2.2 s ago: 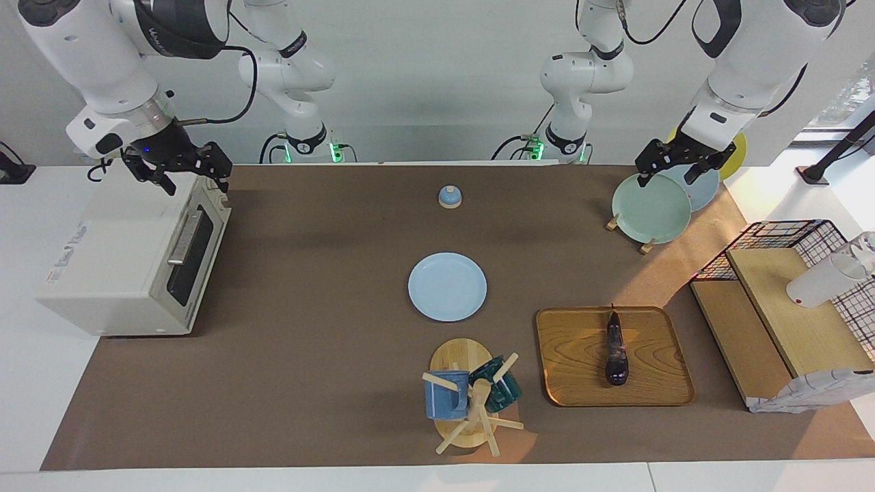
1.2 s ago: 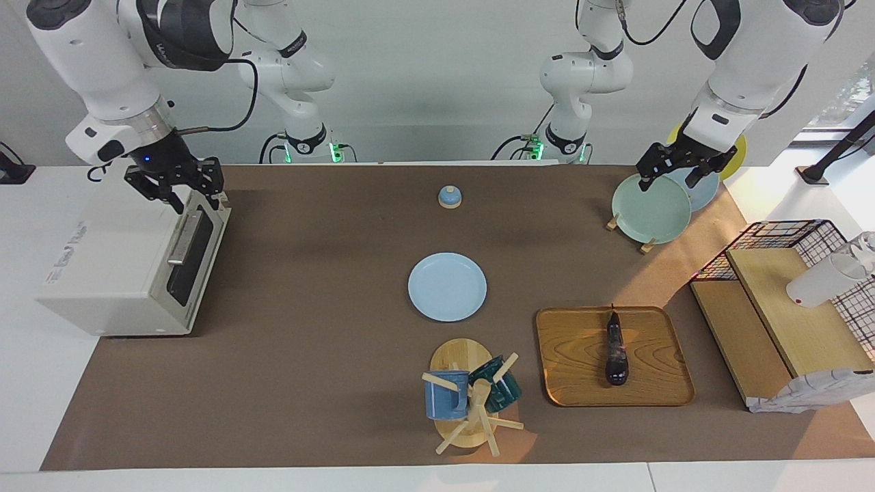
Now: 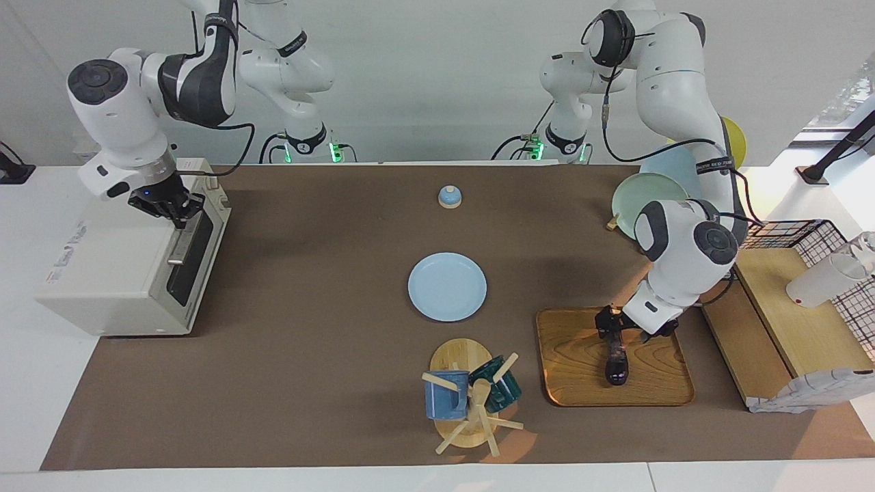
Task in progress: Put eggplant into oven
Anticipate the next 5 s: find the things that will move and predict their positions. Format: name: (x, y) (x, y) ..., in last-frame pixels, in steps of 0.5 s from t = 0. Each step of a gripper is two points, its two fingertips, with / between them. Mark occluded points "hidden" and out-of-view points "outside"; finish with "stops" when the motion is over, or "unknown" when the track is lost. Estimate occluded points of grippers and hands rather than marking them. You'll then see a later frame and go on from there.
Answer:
dark purple eggplant: (617, 350) (617, 350) (615, 350) (612, 346) (567, 302) (493, 270) (456, 268) (451, 277) stops
oven door with glass window: (195, 258) (196, 258) (202, 259) (221, 269) (231, 274) (236, 276) stops
robot's left gripper: (605, 335)/(643, 339) (598, 335)/(633, 340) (602, 338)/(622, 341) (607, 336)/(619, 338) (575, 283)/(587, 285) (485, 260)/(497, 262) (447, 263)/(457, 264) (444, 267)/(466, 269) (531, 270)/(569, 271) (598, 248)/(640, 246) (627, 206)/(671, 204)
robot's right gripper: (181, 226)/(181, 226) (181, 230)/(181, 230) (203, 234)/(203, 234) (259, 258)/(260, 258) (274, 271)/(274, 271) (296, 268)/(297, 268) (280, 247)/(297, 247) (248, 211)/(292, 211) (275, 220)/(319, 217) (404, 234)/(448, 234) (458, 261)/(498, 261)

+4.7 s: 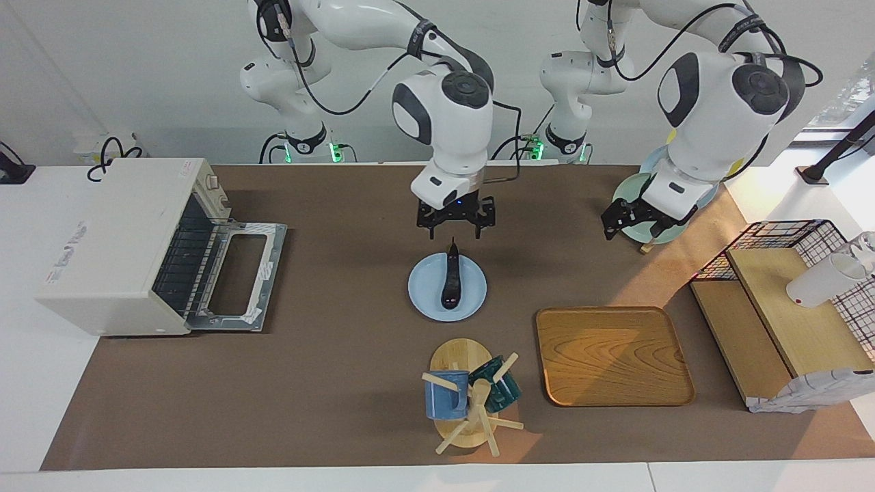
dark purple eggplant: (451, 277) (451, 277) (451, 277) (451, 277) (429, 273) (338, 278) (239, 261) (197, 263) (188, 266) (190, 263) (192, 260)
light blue plate: (447, 287) (447, 287) (447, 287) (447, 287) (427, 275) (333, 271) (238, 253) (200, 255) stops
robot's left gripper: (611, 236)/(654, 233) (631, 199)/(675, 197) (626, 203)/(668, 202) (630, 198)/(674, 197) (630, 199)/(674, 198) (635, 200)/(679, 198) (638, 199)/(682, 197) (642, 199)/(686, 196) stops
robot's right gripper: (433, 238)/(475, 238) (463, 271)/(504, 269) (480, 271)/(507, 269) (471, 275)/(485, 274) (468, 268)/(469, 268) (391, 268)/(392, 268) (271, 241)/(272, 241) (231, 247)/(232, 247) (230, 254)/(232, 254) (218, 250)/(243, 247) (298, 280)/(299, 280)

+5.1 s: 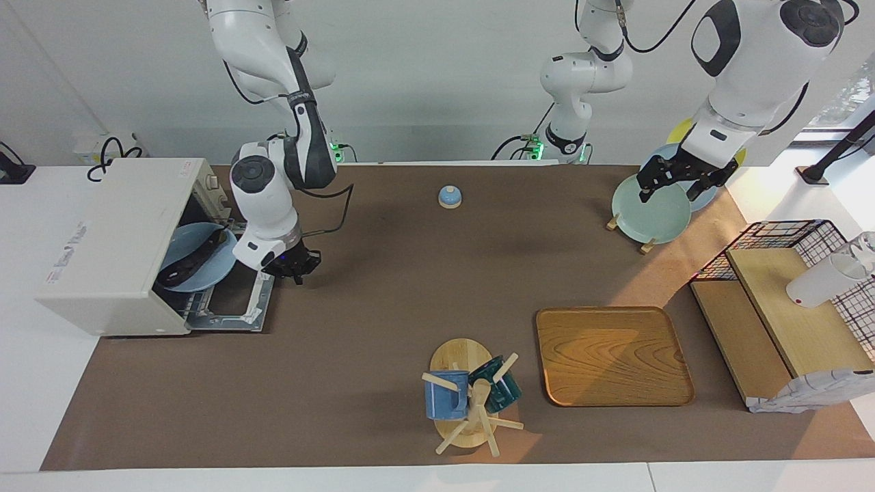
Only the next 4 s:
light blue plate: (197, 257) (197, 257) (193, 255) (175, 256) (165, 257) stops
oven door with glass window: (238, 276) (238, 276) (233, 274) (208, 263) (197, 259) stops
robot's right gripper: (298, 282)/(299, 282) (279, 283)/(280, 283) (276, 280)/(277, 280) (223, 247)/(224, 247) (188, 215)/(208, 211) (184, 213)/(233, 206) (188, 215)/(238, 209) (199, 213)/(248, 208) (186, 211)/(236, 207)

